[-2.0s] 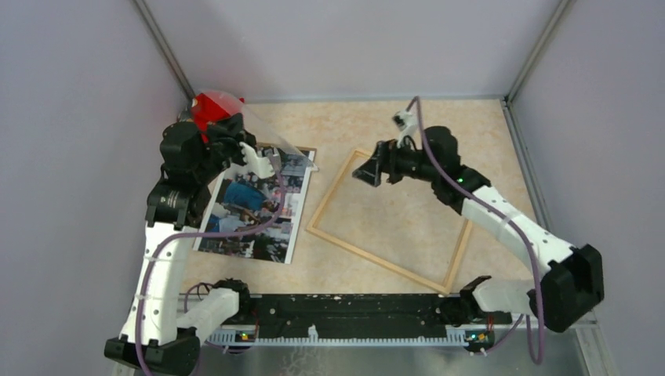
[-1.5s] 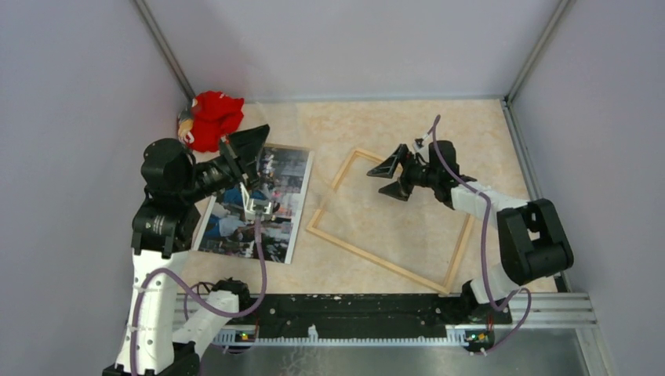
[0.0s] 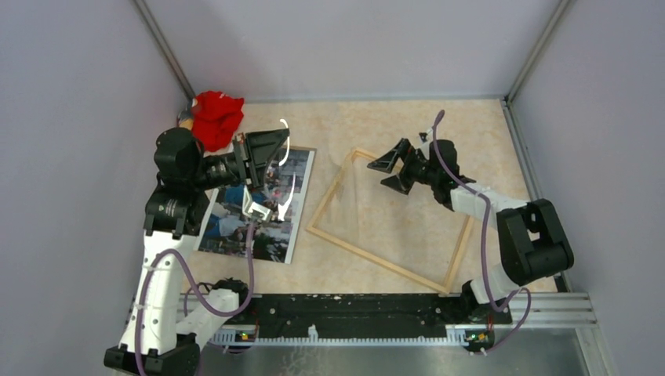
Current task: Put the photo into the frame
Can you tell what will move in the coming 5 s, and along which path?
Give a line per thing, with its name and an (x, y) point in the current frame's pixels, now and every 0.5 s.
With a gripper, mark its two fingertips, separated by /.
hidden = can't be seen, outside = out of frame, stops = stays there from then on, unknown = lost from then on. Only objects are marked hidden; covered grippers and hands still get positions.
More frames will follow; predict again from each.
clear plastic sheet: (293, 171) (280, 181) (270, 190) (263, 199) (259, 203) (258, 203) (258, 203) (258, 203) (334, 210) (397, 216) (397, 216)
robot's left gripper: (288, 132)/(288, 132) (273, 152)/(273, 152) (269, 176)/(269, 176) (253, 192)/(253, 192) (253, 222)/(253, 222) (255, 222)/(255, 222) (255, 218)/(255, 218) (263, 206)/(258, 214) (274, 178)/(261, 202) (287, 152)/(279, 180) (315, 159)/(315, 183)
robot's right gripper: (369, 165)/(381, 180) (362, 164)/(366, 184) (367, 173)/(371, 193) (364, 167)/(378, 181) (363, 182)/(380, 193) (355, 177)/(367, 188) (355, 181)/(360, 187) (360, 185)/(360, 185) (394, 185)/(394, 185) (439, 201)/(439, 201) (452, 215)/(452, 215)

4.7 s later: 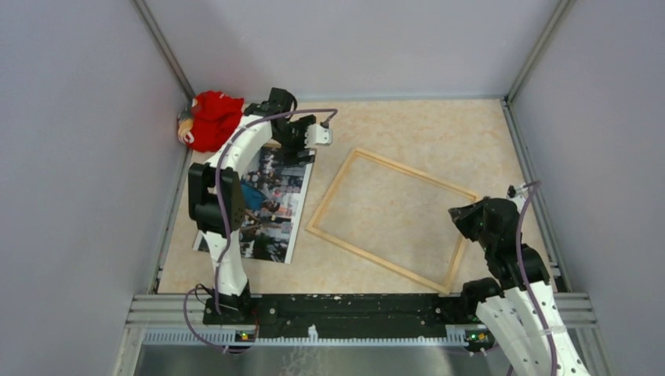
wooden picture frame: (398, 216) (398, 216) (398, 216) (395, 215) (392, 213) (388, 211) stops
clear plastic sheet: (397, 216) (397, 216) (397, 216) (395, 215) (392, 213) (388, 210) (387, 207) (386, 205) stops
robot's left gripper: (305, 141)/(304, 167) (322, 176)/(323, 195) (320, 184)/(323, 199) (323, 186)/(327, 198) (327, 184)/(332, 190) (321, 194)/(324, 197) (314, 199)/(322, 203) (305, 198)/(311, 200) (309, 200)/(312, 201) stops
robot's right gripper: (452, 209)/(452, 209) (444, 217)/(449, 223) (434, 216)/(451, 232) (436, 212)/(444, 219) (433, 204)/(434, 204) (428, 193)/(428, 193) (418, 182)/(418, 182) (411, 163)/(411, 163) (407, 152)/(407, 152) (403, 148)/(403, 148) (396, 146)/(396, 146)

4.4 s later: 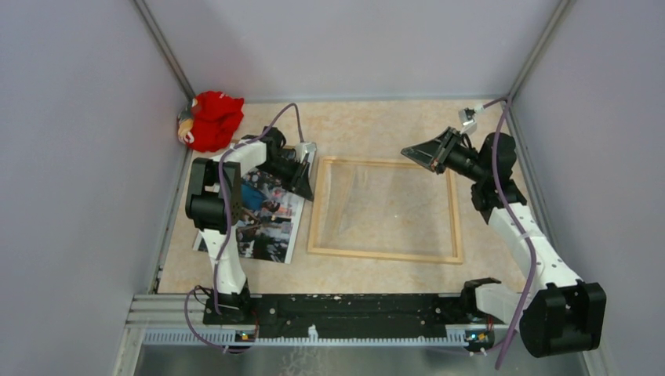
robot's right gripper: (403, 149)/(403, 149) (400, 146)/(400, 146) (389, 149)/(389, 149) (390, 149)/(390, 149) (394, 159)/(394, 159) (410, 173)/(410, 173) (421, 177)/(421, 177) (424, 179)/(424, 179) (424, 177)/(424, 177) (420, 187)/(420, 187) (425, 191)/(425, 191)

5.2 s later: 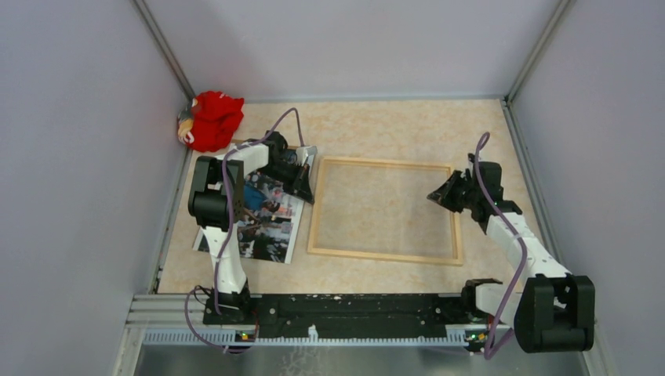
robot's right gripper: (429, 196)/(429, 196) (431, 198)/(443, 205) (436, 199)/(454, 207) (436, 195)/(438, 196) (429, 176)/(429, 176) (423, 165)/(423, 165) (414, 160)/(414, 160) (411, 154)/(411, 154) (413, 152)/(413, 152) (413, 158)/(413, 158) (418, 171)/(418, 171)

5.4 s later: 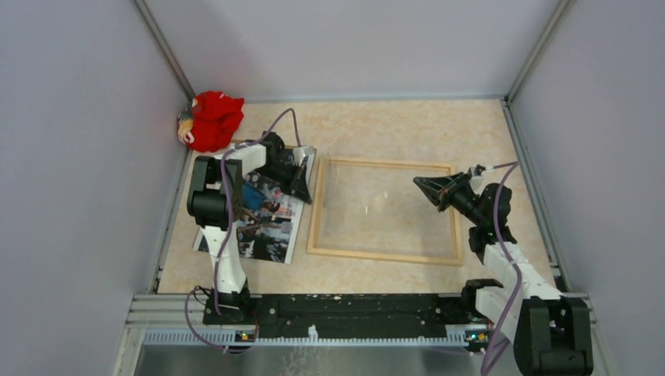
robot's right gripper: (415, 177)/(415, 177) (413, 178)/(413, 178) (422, 194)/(422, 194) (431, 187)/(431, 187) (433, 187)/(433, 187) (427, 180)/(427, 180) (414, 170)/(414, 170) (412, 142)/(412, 142) (398, 142)/(398, 142) (393, 139)/(393, 139) (392, 138)/(392, 138)

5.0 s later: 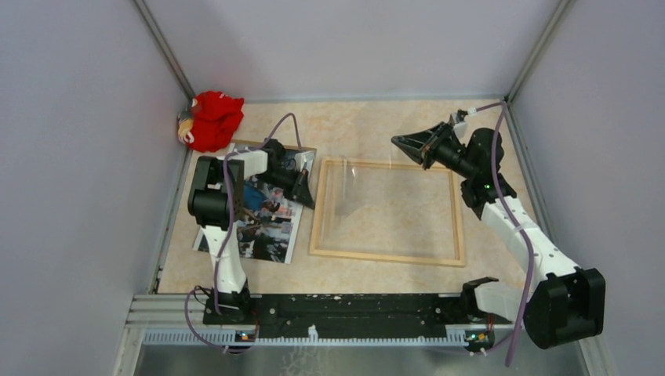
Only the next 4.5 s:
robot's right gripper: (392, 138)/(392, 138) (390, 138)/(390, 138) (391, 137)/(391, 137) (395, 147)/(395, 147) (397, 154)/(397, 154) (396, 156)/(396, 156) (396, 170)/(396, 170) (406, 173)/(406, 173) (414, 178)/(414, 178) (420, 177)/(420, 177)

